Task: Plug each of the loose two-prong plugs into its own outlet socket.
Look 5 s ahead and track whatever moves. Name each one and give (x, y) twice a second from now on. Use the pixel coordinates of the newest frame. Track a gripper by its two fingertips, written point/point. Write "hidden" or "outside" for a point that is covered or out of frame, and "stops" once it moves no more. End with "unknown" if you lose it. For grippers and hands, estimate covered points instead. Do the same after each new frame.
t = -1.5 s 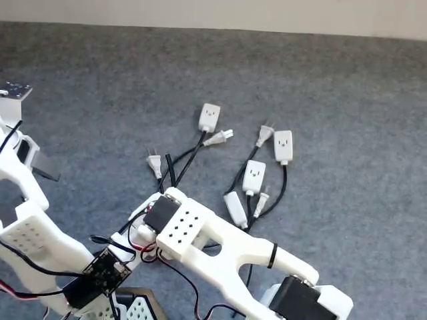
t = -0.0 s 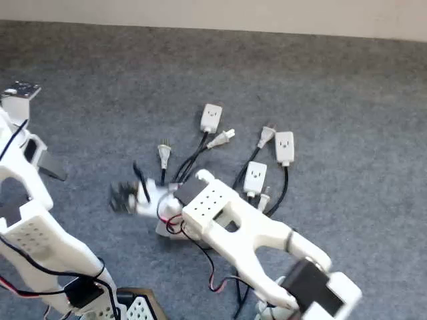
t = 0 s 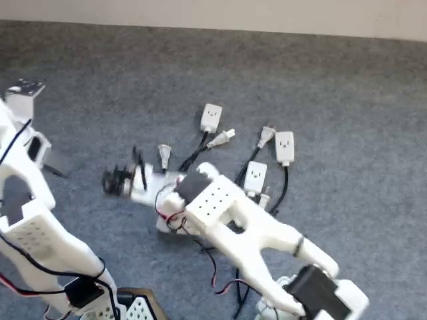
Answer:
white multi-outlet socket: (169, 212) (169, 212) (169, 212) (169, 212) (137, 206) (131, 204) (133, 205) hidden (136, 212) (109, 230) (106, 245)
white two-prong plug: (190, 229) (190, 229) (190, 229) (190, 229) (143, 237) (145, 243) (145, 243) (145, 243) (149, 243) stops
white two-prong plug: (164, 155) (164, 155) (164, 155) hidden (160, 153) (161, 153) (161, 153) (161, 153) (174, 154) (183, 154) (183, 154)
left gripper: (67, 177)/(65, 175) (112, 183)/(106, 177) (156, 190)/(147, 180) (180, 212)/(160, 203) (145, 207)/(127, 199) (114, 211)/(101, 204) (136, 210)/(117, 200) (145, 218)/(123, 203) (141, 222)/(126, 205) (107, 243)/(97, 225) (100, 261)/(93, 241)
right gripper: (181, 231)/(183, 218) (212, 221)/(219, 212) (243, 211)/(255, 205) (255, 207)/(269, 203) stops

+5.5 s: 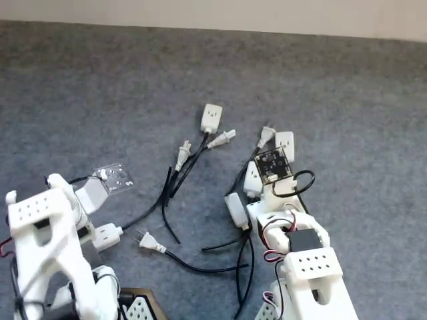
left gripper: (101, 263)/(89, 237) (119, 245)/(116, 229) (126, 213)/(123, 205) (131, 193)/(128, 190) stops
right gripper: (254, 208)/(268, 203) (263, 211)/(278, 207) (255, 207)/(270, 202) (252, 206)/(267, 201) (255, 209)/(271, 206) (255, 209)/(271, 206) (257, 209)/(268, 208) (282, 205)/(291, 203) (313, 199)/(322, 197) (297, 210)/(305, 206) (294, 215)/(302, 211)

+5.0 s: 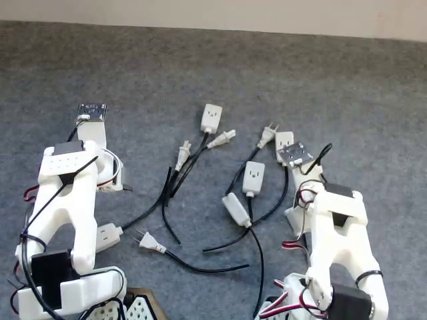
white two-prong plug: hidden hidden hidden hidden hidden hidden (171, 204) (184, 210) (178, 210) (169, 195) hidden
left gripper: (133, 191)/(130, 188) (129, 182)/(127, 179) (132, 183)/(129, 180) (145, 199)/(141, 194) (156, 211)/(152, 206) (159, 211)/(155, 207) (165, 211)/(162, 207) (159, 201)/(157, 197) (171, 201)/(168, 198) (141, 183)/(138, 179) (50, 190)/(46, 185)
right gripper: (294, 215)/(302, 211) (278, 191)/(286, 188) (252, 186)/(260, 183) (210, 211)/(217, 205) (177, 230)/(183, 222) (175, 232)/(181, 224) (177, 211)/(183, 203) (187, 216)/(193, 208) (182, 216)/(188, 208) (170, 201)/(176, 193) (147, 206)/(153, 198)

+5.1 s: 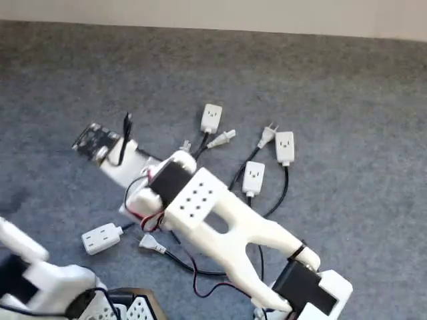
white multi-outlet socket: (101, 239) (101, 239) (101, 239) (105, 241) (127, 202) (183, 217) stops
white two-prong plug: hidden hidden (228, 213) (230, 221) (246, 203) (253, 202) (246, 201) (232, 199) (169, 179) (178, 192) (188, 199)
white outlet socket: hidden (236, 210) hidden hidden (242, 203) (244, 203) (244, 203) (244, 203) hidden (244, 203) hidden
left gripper: (27, 197)/(23, 191) (44, 213)/(38, 204) (88, 247)/(79, 226) (111, 257)/(99, 234) (131, 215)/(121, 195) (183, 231)/(181, 209) (162, 220)/(159, 198) (103, 190)/(100, 176) (97, 180)/(96, 167) (165, 170)/(159, 165) (186, 189)/(185, 181)
right gripper: (141, 211)/(147, 203) (200, 178)/(208, 173) (223, 209)/(231, 203) (229, 226)/(237, 220) (244, 209)/(253, 204) (252, 209)/(261, 205) (246, 208)/(254, 203) (234, 207)/(242, 201) (175, 189)/(181, 181) (187, 201)/(193, 193) (193, 202)/(199, 194)

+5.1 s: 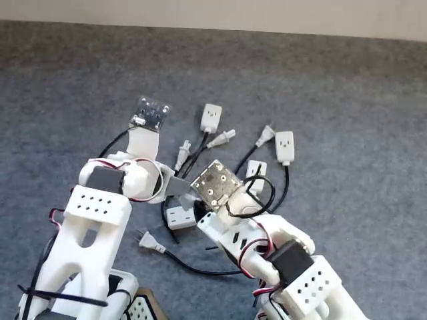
white two-prong plug: (189, 201) (195, 245) hidden hidden hidden hidden hidden hidden hidden hidden (195, 202)
left gripper: (191, 193)/(191, 185) (187, 195)/(185, 187) (158, 178)/(160, 168) (154, 180)/(156, 169) (152, 180)/(155, 169) (151, 180)/(154, 168) (150, 179)/(153, 167) (150, 180)/(153, 168) (149, 182)/(152, 169) (151, 187)/(154, 174) (175, 193)/(175, 185)
right gripper: (195, 202)/(201, 195) (204, 205)/(214, 194) (200, 256)/(206, 239) (195, 253)/(198, 237) (195, 252)/(197, 237) (197, 251)/(198, 238) (198, 251)/(199, 239) (196, 244)/(198, 235) (191, 229)/(195, 220) (197, 236)/(202, 227) (196, 218)/(203, 210)

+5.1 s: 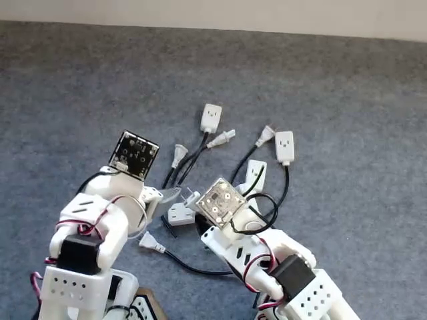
white two-prong plug: (195, 202) (194, 207) (193, 205) (188, 200) (179, 198) (170, 197) (162, 196) (160, 196) stops
left gripper: (179, 194)/(179, 187) (186, 196)/(184, 189) (186, 195)/(184, 190) (183, 192)/(181, 188) (170, 189)/(170, 182) (155, 187)/(157, 175) (136, 181)/(139, 166) (104, 158)/(104, 149) (77, 139)/(75, 135) (70, 141)/(68, 136) (62, 144)/(61, 139)
right gripper: (196, 214)/(204, 206) (196, 219)/(204, 211) (195, 215)/(202, 207) (187, 206)/(195, 198) (192, 207)/(201, 196) (200, 209)/(211, 196) (202, 215)/(214, 200) (183, 235)/(192, 220) (166, 254)/(172, 238) (156, 260)/(161, 245) (159, 257)/(163, 246)

